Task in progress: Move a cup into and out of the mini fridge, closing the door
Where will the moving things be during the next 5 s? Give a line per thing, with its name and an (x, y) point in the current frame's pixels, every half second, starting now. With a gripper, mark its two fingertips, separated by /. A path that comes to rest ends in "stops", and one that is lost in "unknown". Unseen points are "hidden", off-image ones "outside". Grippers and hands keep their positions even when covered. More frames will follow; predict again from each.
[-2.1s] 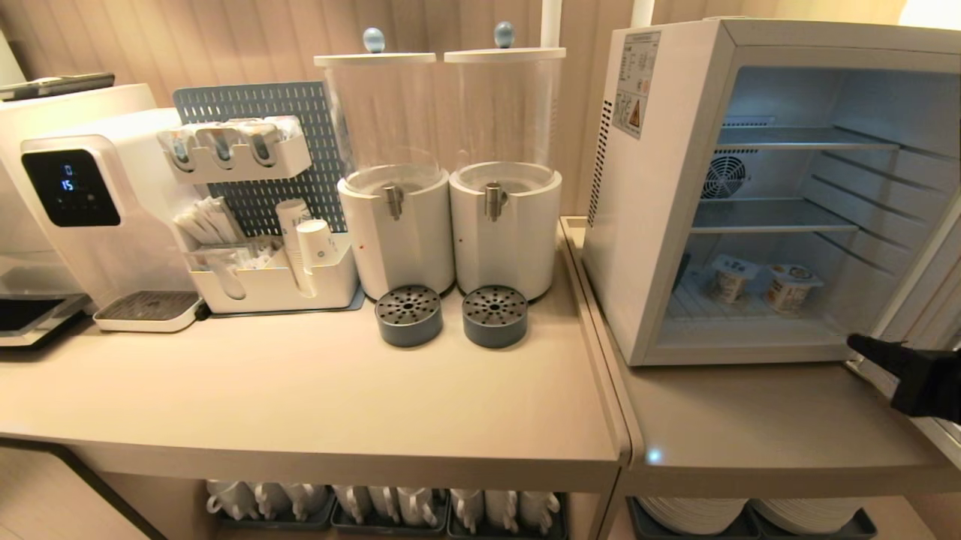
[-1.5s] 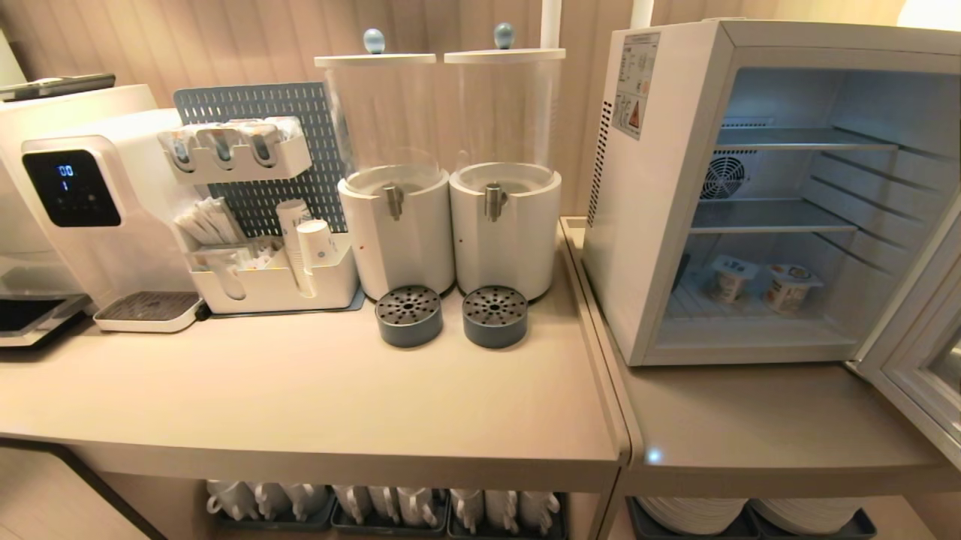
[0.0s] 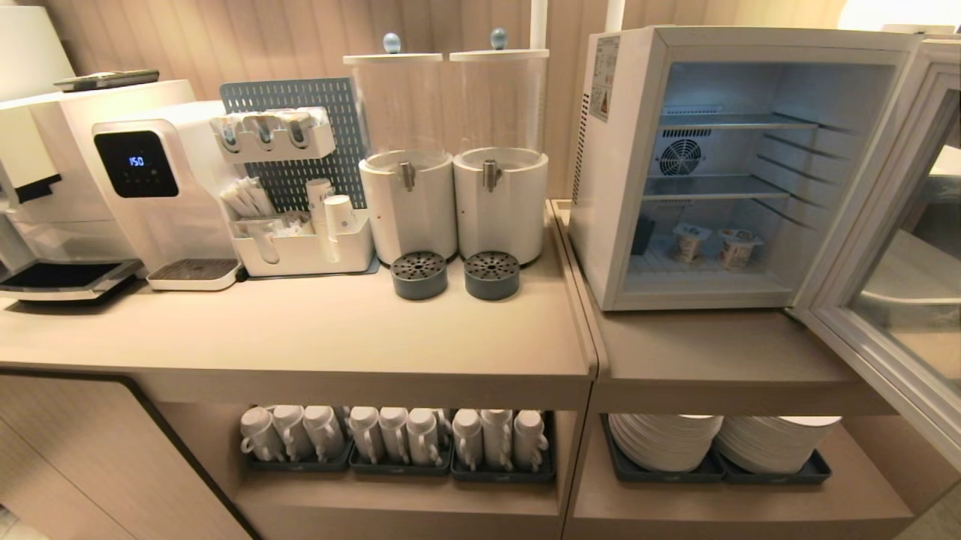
white mini fridge door with glass window: (911, 252) (897, 243) (865, 240) (827, 238) (776, 236) (750, 235) (748, 235) (748, 235) (748, 235) (742, 236) (649, 237)
yogurt cup with orange and white lid: (737, 247) (724, 239) (683, 239) (634, 240) (589, 241) (568, 242) stops
robot's right gripper: outside outside outside outside outside outside outside outside (888, 261)/(889, 262) (825, 266)/(824, 266) (662, 270)/(662, 270)

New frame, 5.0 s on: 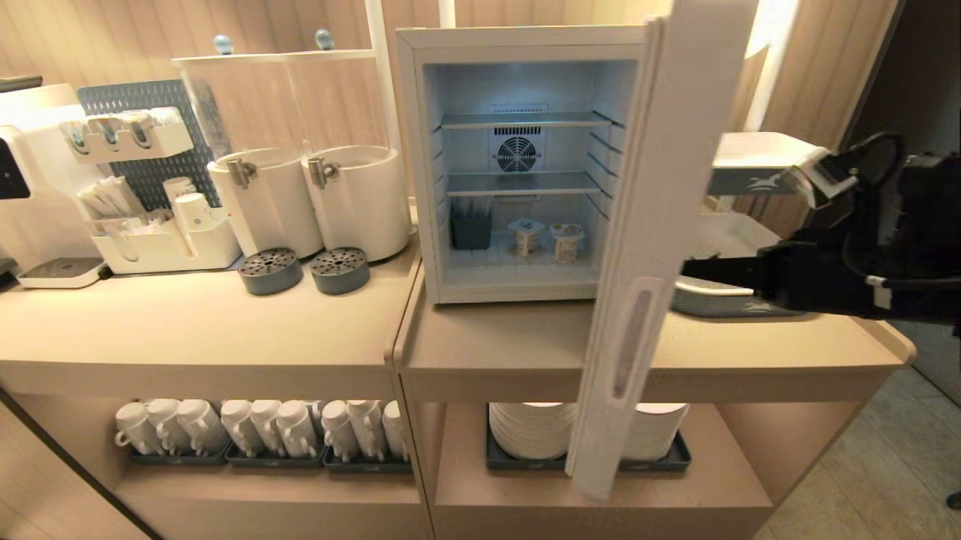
white mini fridge door with glass window: (649, 237) (550, 200) (540, 191) (537, 183) stops
robot's right gripper: (662, 270)/(662, 270) (570, 197)/(571, 197) (543, 207)/(544, 206) (560, 216)/(561, 216) (706, 179)/(708, 179) outside outside outside outside stops

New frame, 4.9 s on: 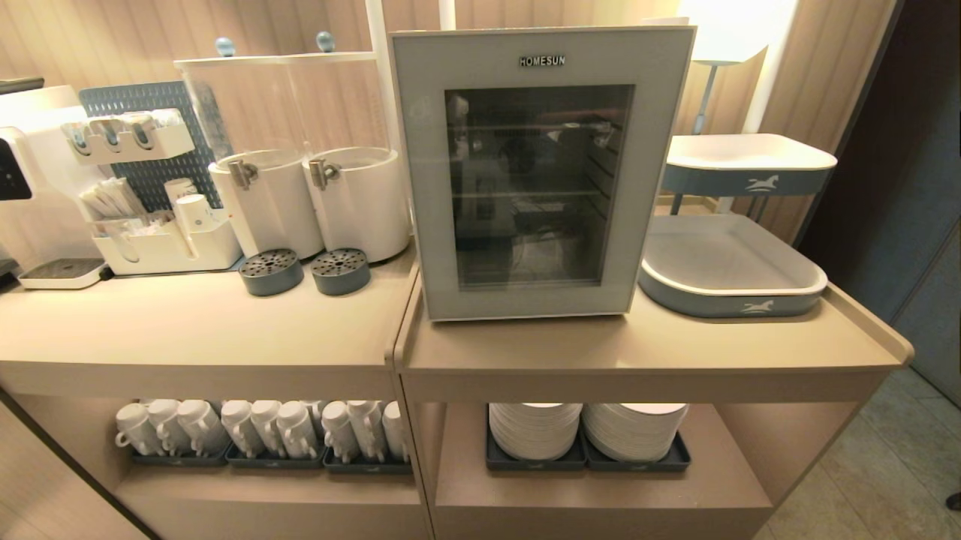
white mini fridge door with glass window: (535, 177) (536, 180) (538, 183) (543, 191) (549, 201) stops
robot's left gripper: outside outside outside outside outside outside outside (113, 223)/(115, 223) (211, 213)/(205, 217) (334, 209)/(331, 220) (375, 229)/(373, 251)

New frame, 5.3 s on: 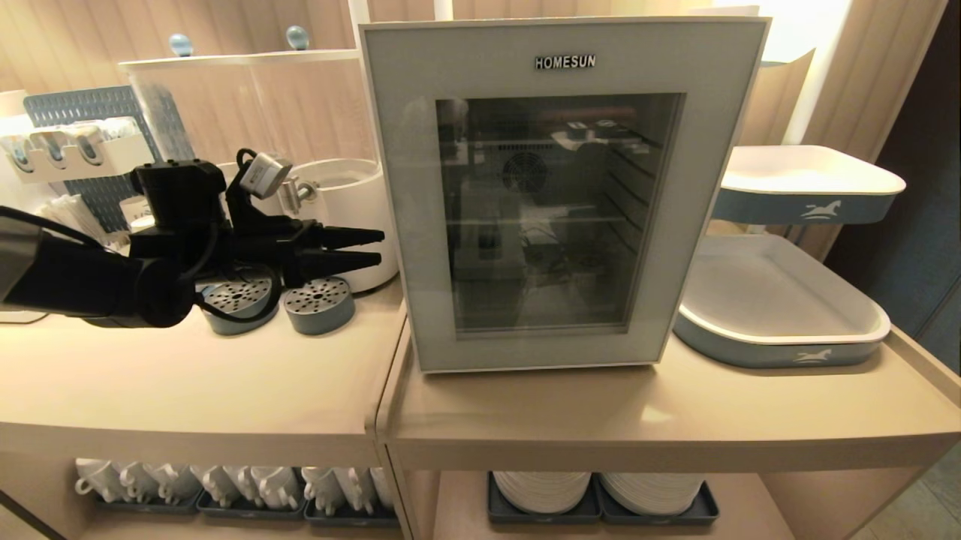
white mini fridge door with glass window: (551, 204) (552, 204) (557, 205) (642, 234) (740, 266) (820, 289) (828, 274) (834, 264) (836, 262) (837, 260) (830, 254)
robot's left gripper: (379, 233)/(376, 255) (410, 243)/(404, 269) (417, 253)/(411, 281) (416, 250)/(401, 289) (474, 323)/(393, 471) (337, 259)/(342, 320) (31, 300)/(39, 302) outside outside outside outside

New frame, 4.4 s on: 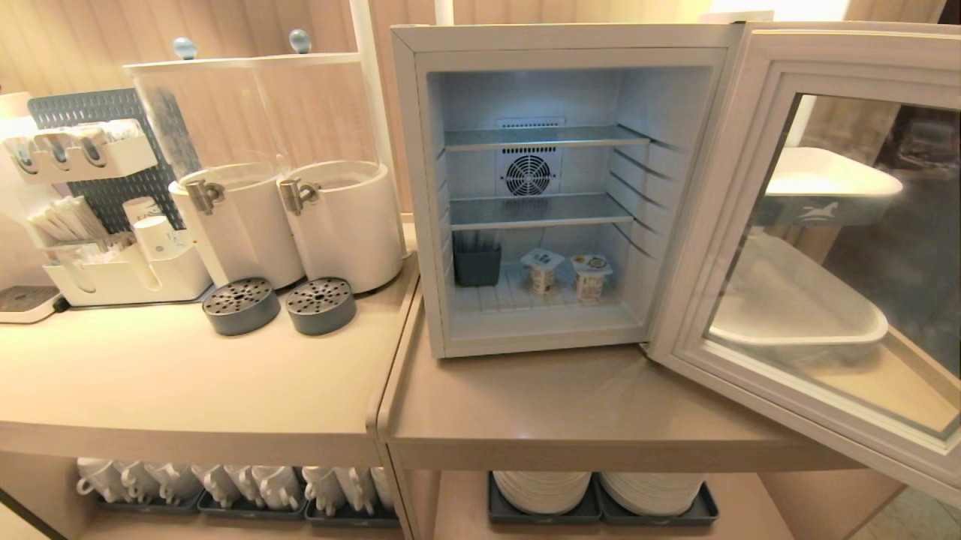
white mini fridge door with glass window: (838, 261) (831, 255) (825, 249) (819, 243) (833, 242) (860, 240) (882, 241) (892, 246) stops
yogurt cup with orange and white lid: (590, 276) (588, 272) (586, 268) (585, 264) (597, 264) (642, 263) (672, 265) (682, 273) stops
robot's right gripper: outside outside outside outside outside outside outside outside outside outside (837, 249)/(839, 249)

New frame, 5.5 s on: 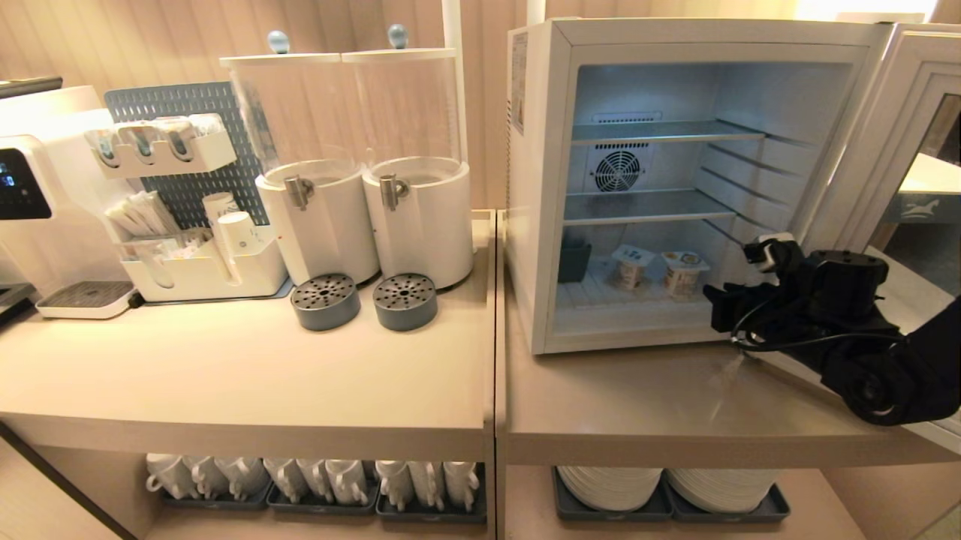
yogurt cup with orange and white lid: (682, 273) (682, 273) (682, 273) (682, 273) (695, 272) (712, 271) (738, 267) (814, 247) hidden hidden hidden
robot's right gripper: (698, 291)/(718, 288) (662, 295)/(706, 290) (647, 290)/(699, 285) (651, 284)/(704, 279) (663, 284)/(699, 282) (677, 288)/(695, 286) (704, 264)/(725, 262) (766, 244)/(794, 241) outside outside outside

